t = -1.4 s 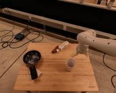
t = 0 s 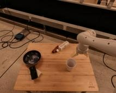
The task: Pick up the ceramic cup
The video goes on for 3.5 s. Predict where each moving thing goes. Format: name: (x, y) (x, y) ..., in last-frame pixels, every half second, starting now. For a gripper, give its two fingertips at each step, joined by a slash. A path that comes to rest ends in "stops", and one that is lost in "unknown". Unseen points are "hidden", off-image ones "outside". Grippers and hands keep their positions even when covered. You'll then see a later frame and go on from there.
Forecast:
white cup: (71, 64) (71, 64) (71, 64) (71, 64) (71, 64) (72, 64) (72, 63) (72, 61)
robot's right gripper: (84, 57)/(71, 58) (84, 57)/(71, 58) (84, 60)/(72, 62) (84, 63)/(72, 64) (82, 64)/(71, 65) (77, 65)/(74, 65) (75, 63)/(74, 63) (75, 61)/(75, 61)

